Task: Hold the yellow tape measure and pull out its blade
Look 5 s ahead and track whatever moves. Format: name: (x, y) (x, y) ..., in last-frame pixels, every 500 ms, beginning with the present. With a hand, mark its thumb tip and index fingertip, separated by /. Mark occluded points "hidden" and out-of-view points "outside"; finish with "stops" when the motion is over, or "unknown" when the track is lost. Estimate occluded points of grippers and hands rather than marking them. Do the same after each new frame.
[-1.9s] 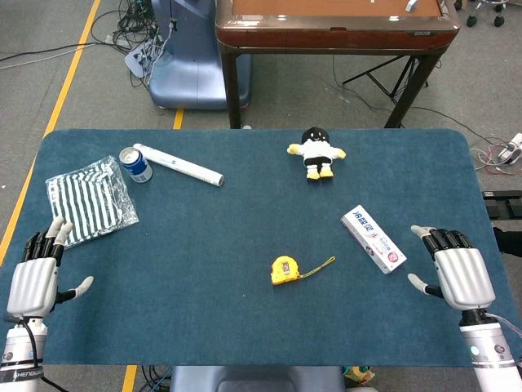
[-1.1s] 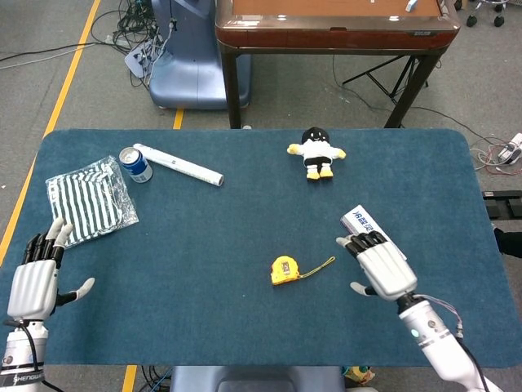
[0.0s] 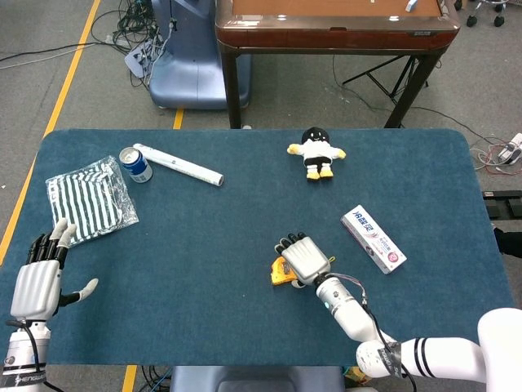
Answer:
yellow tape measure: (285, 270) (285, 270) (285, 270) (276, 261) (248, 252) (223, 245) (209, 243) (203, 241) (201, 237) (196, 237) (192, 236)
left robot hand: (97, 280)/(74, 225) (96, 280)/(74, 226) (96, 280)/(73, 226) (106, 270)/(87, 215) (129, 252)/(114, 197) (149, 250)/(136, 195) (160, 250)/(147, 195) (165, 249)/(152, 195) (171, 250)/(159, 196) stops
right robot hand: (293, 283)/(276, 247) (289, 285)/(272, 252) (287, 284)/(272, 254) (279, 275)/(267, 244) (251, 266)/(242, 233) (226, 260)/(217, 226) (213, 258)/(204, 223) (206, 255)/(199, 221) (205, 252)/(198, 217) (200, 252)/(194, 217) (195, 251)/(190, 216)

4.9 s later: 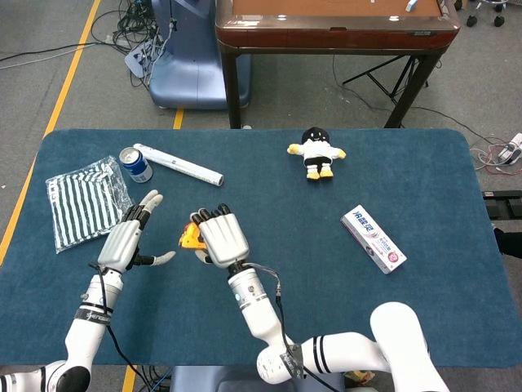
yellow tape measure: (193, 236) (188, 237) stops
left robot hand: (175, 252)/(162, 196) (175, 252)/(162, 195) (175, 252)/(162, 195) (176, 252)/(163, 196) (174, 251)/(159, 195) (171, 250)/(155, 195) (167, 247)/(154, 199) (162, 244)/(155, 209) (156, 240)/(150, 221) (151, 238)/(147, 228) (150, 238)/(147, 229)
right robot hand: (197, 251)/(192, 216) (191, 252)/(185, 216) (188, 251)/(182, 216) stops

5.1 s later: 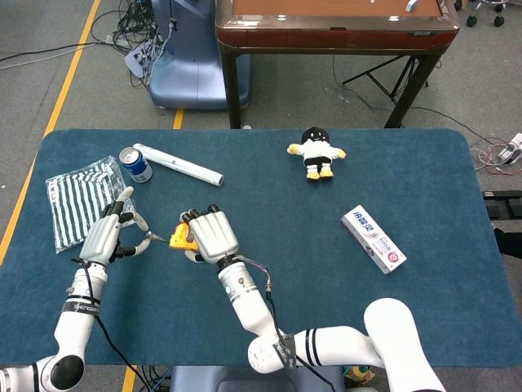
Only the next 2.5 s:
yellow tape measure: (184, 237) (185, 238) (188, 237) (192, 236) (198, 236) (212, 238)
left robot hand: (150, 238)/(148, 229) (149, 238)/(147, 232) (147, 239)/(145, 235) (141, 238)/(139, 235) (129, 237)/(127, 234) (116, 235)/(112, 232)
right robot hand: (186, 252)/(181, 217) (188, 252)/(183, 218) (190, 252)/(185, 218) (193, 251)/(189, 216) (200, 250)/(194, 216) (215, 252)/(208, 218)

